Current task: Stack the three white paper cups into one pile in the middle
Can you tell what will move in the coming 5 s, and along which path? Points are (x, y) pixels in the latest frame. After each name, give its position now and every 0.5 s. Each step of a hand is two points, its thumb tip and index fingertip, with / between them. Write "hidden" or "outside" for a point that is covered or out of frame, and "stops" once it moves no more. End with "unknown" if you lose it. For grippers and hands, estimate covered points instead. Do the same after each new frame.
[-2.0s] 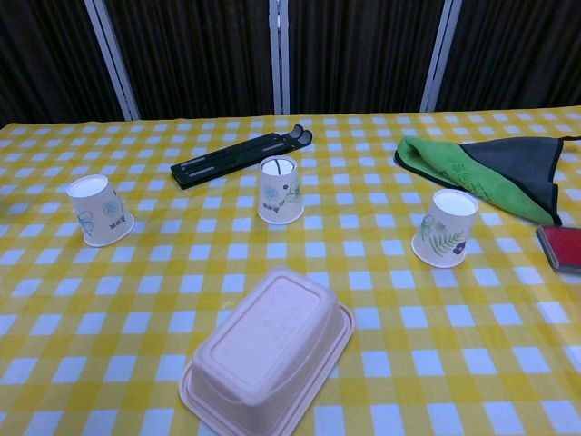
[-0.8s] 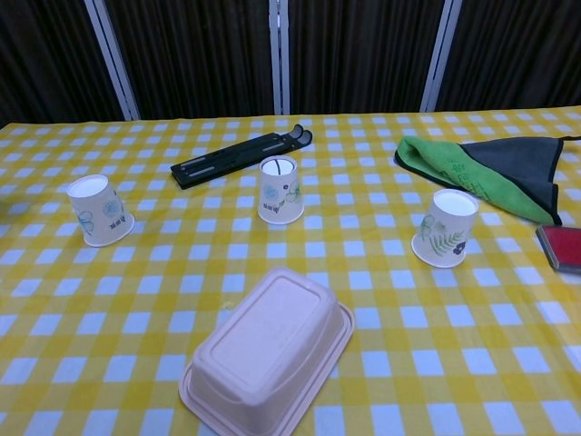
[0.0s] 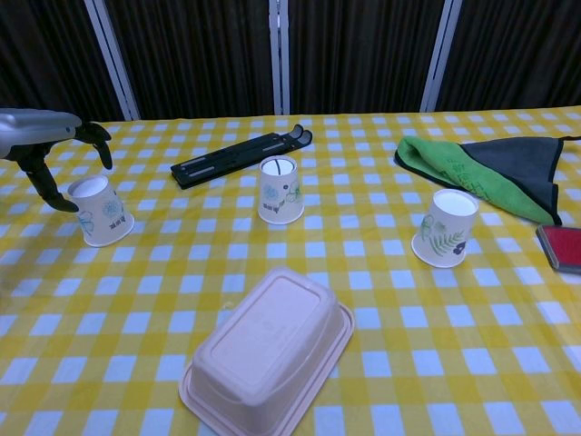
white paper cup with blue flowers: (101, 212) (101, 212) (105, 193) (150, 102) (220, 120) (260, 138) (282, 156) (283, 182) stops
left robot hand: (77, 209)/(110, 168) (75, 205)/(103, 172) (83, 184)/(107, 155) (123, 93)/(147, 57) (198, 110)/(220, 77) (242, 129)/(264, 95) (266, 148)/(290, 109) (217, 154)/(249, 69) (8, 183)/(35, 68) outside outside
right robot hand: outside outside outside outside outside outside outside outside outside (566, 188)/(525, 113) (517, 204)/(480, 141)

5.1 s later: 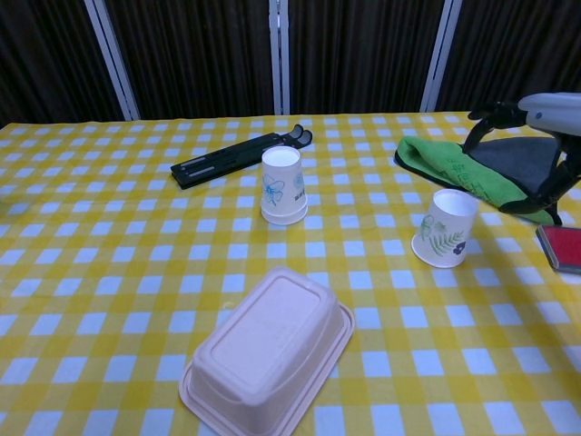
white paper cup with green fern: (445, 229) (445, 229) (445, 230) (438, 224) (394, 146) (324, 102) (300, 126) (293, 141) (291, 141) (291, 152) (291, 152)
right robot hand: (500, 209)/(465, 151) (478, 217)/(448, 172) (468, 227)/(441, 189) (457, 218)/(436, 184) (415, 139)/(396, 100) (341, 94)/(325, 53) (314, 120)/(301, 82) (304, 136)/(293, 100) (319, 142)/(302, 97) (360, 165)/(337, 100) (364, 151)/(341, 113)

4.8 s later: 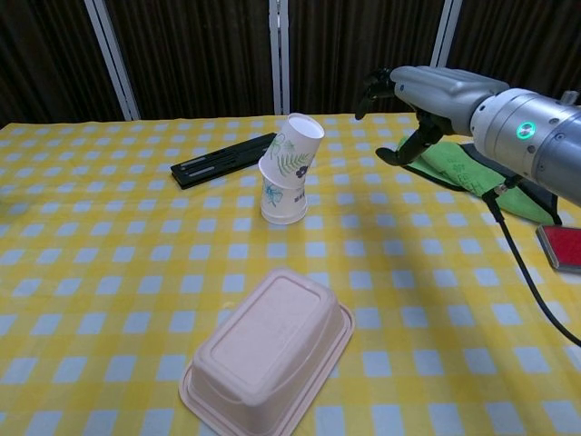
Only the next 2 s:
white paper cup with green fern: (291, 152) (291, 152) (289, 153) (285, 170) (283, 177)
right robot hand: (377, 152)/(358, 118) (344, 151)/(317, 106) (315, 164)/(289, 117) (327, 167)/(298, 111) (434, 200)/(404, 117)

